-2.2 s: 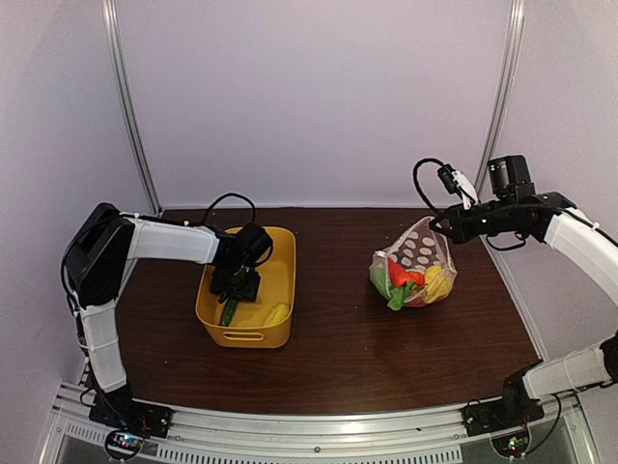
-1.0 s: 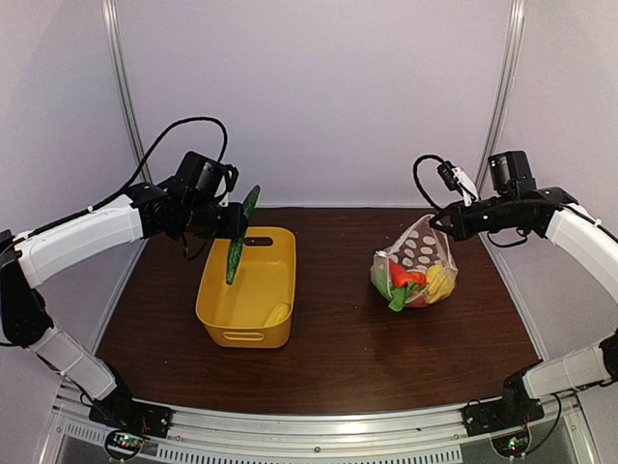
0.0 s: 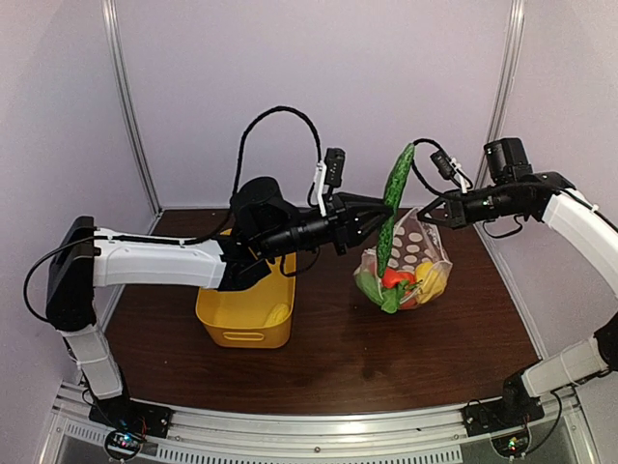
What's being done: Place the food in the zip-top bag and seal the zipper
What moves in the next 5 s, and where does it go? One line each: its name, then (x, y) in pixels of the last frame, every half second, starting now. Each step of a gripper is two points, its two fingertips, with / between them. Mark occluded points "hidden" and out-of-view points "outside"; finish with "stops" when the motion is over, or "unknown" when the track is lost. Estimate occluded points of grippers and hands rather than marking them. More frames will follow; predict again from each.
dark green cucumber: (392, 209) (402, 215) (412, 221) (405, 235) (402, 238) (404, 249) (403, 248) (409, 234) (410, 235) (409, 262) (409, 276)
clear dotted zip-top bag: (405, 264) (403, 263) (402, 263) (415, 257) (407, 251) (410, 259) (407, 256) (392, 254) (396, 248) (404, 252) (401, 264)
robot's left gripper: (385, 202)/(389, 208) (404, 199)/(410, 207) (405, 219)/(411, 229) (392, 227)/(406, 251) (367, 171)/(394, 207) (354, 257)/(367, 264) (370, 268)/(378, 268) (383, 257)/(383, 256) (375, 222)/(375, 222) (380, 223)/(380, 223) (375, 245)/(375, 245)
robot's right gripper: (419, 217)/(419, 217) (414, 217)/(414, 217) (415, 213)/(415, 213) (416, 207)/(416, 207) (421, 199)/(421, 199) (421, 215)/(421, 215) (421, 213)/(421, 213) (430, 216)/(430, 216) (441, 210)/(442, 210) (424, 217)/(424, 217) (422, 225)/(430, 219)

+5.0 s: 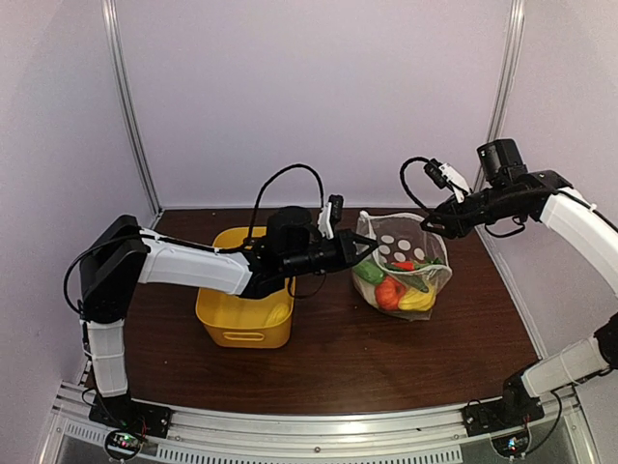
dark green cucumber: (408, 277) (408, 274) (409, 270) (409, 268) (409, 269) (407, 268) (409, 269) (411, 269) (411, 269) (415, 266) (374, 254)
clear dotted zip-top bag: (401, 265) (400, 264) (397, 264) (395, 264) (395, 264) (391, 265) (397, 264) (399, 264) (401, 264) (403, 262) (364, 251)
robot's left gripper: (375, 244)/(375, 244) (375, 240)/(375, 240) (377, 237)/(377, 237) (378, 235)/(378, 235) (378, 235)/(378, 235) (376, 236)/(378, 235) (309, 194)/(335, 208) (332, 240)/(341, 264) (359, 222)/(365, 238) (366, 232)/(366, 232) (348, 214)/(348, 214)
robot's right gripper: (422, 226)/(431, 219) (453, 244)/(464, 226) (452, 270)/(458, 256) (447, 256)/(453, 247) (451, 252)/(459, 239) (442, 251)/(442, 250) (450, 246)/(450, 246) (451, 246)/(451, 246) (452, 245)/(452, 245) (453, 244)/(453, 244) (462, 219)/(465, 216)

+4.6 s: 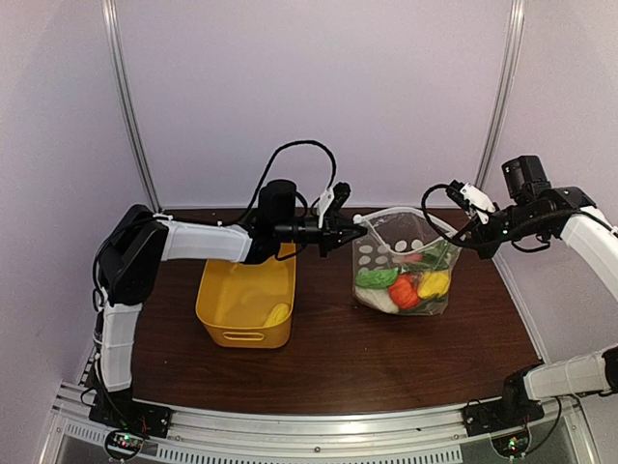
dark green cucumber: (416, 266) (368, 253) (397, 278) (402, 283) (403, 286) (404, 288) stops
clear dotted zip-top bag: (404, 261) (358, 250) (386, 276) (391, 282) (392, 286) stops
robot's left gripper: (366, 232)/(366, 232) (347, 217)/(347, 217) (377, 235)/(377, 235) (390, 243)/(390, 243) (390, 247)/(390, 247) (389, 249)/(389, 249) stops
robot's right gripper: (455, 239)/(455, 239) (458, 230)/(462, 225) (423, 241)/(425, 214) (391, 240)/(391, 215) (377, 238)/(378, 224) (384, 234)/(384, 226) (384, 239)/(384, 229) (381, 243)/(381, 235) (379, 241)/(379, 232) (380, 238)/(381, 233) (382, 238)/(382, 236)

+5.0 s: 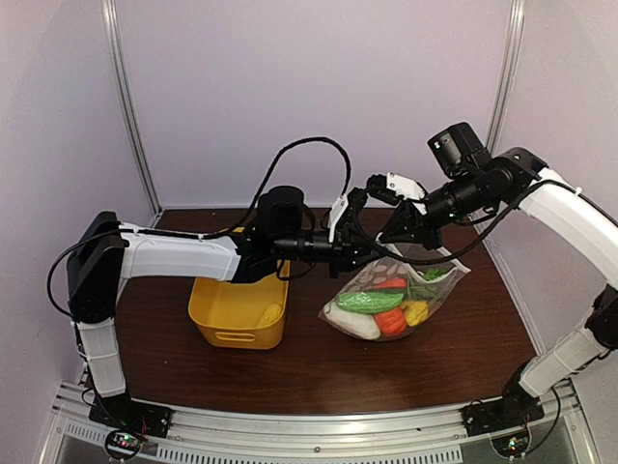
dark green cucumber: (403, 293) (402, 294) (401, 294) (397, 288) (398, 281) (402, 279) (403, 278) (404, 276) (405, 276) (402, 277) (391, 281)
clear dotted zip-top bag: (393, 291) (392, 291) (390, 291) (386, 285) (388, 279) (391, 277) (391, 276) (392, 276) (393, 275) (390, 276) (380, 280)
robot's left gripper: (384, 249)/(386, 253) (385, 248)/(386, 251) (379, 247)/(379, 247) (366, 241)/(366, 241) (358, 237)/(358, 237) (356, 235)/(356, 235) (355, 235)/(355, 235) (355, 236)/(355, 236) (355, 235)/(355, 235) (355, 235)/(355, 235) (359, 239)/(359, 239)
robot's right gripper: (383, 238)/(383, 236) (382, 239)/(382, 237) (381, 239)/(381, 237) (384, 240)/(384, 238) (405, 244)/(405, 242) (429, 248)/(429, 246) (445, 251)/(446, 249) (454, 252)/(454, 250) (460, 253)/(460, 251) (464, 254)/(465, 252) (446, 265)/(447, 246)

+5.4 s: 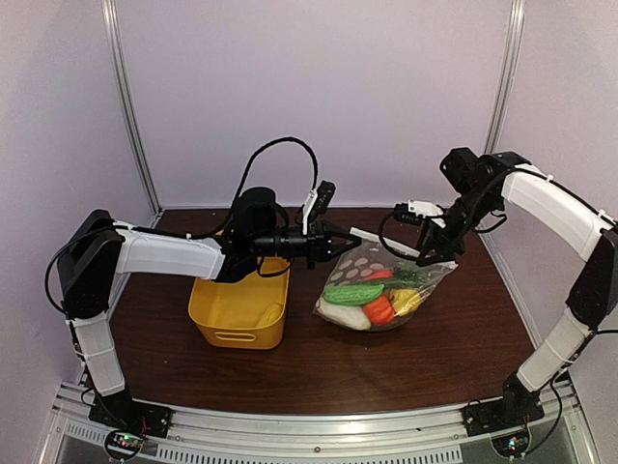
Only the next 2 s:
dark green cucumber: (392, 283) (405, 258) (394, 249) hidden hidden
clear dotted zip-top bag: (380, 281) (394, 263) (390, 247) (389, 269) (388, 279)
robot's left gripper: (360, 241)/(360, 242) (349, 227)/(359, 239) (327, 206)/(343, 218) (321, 209)/(338, 223) (294, 198)/(320, 216)
robot's right gripper: (419, 264)/(419, 250) (415, 237)/(415, 236) (411, 223)/(412, 221) (408, 293)/(409, 288) (412, 301)/(412, 292)

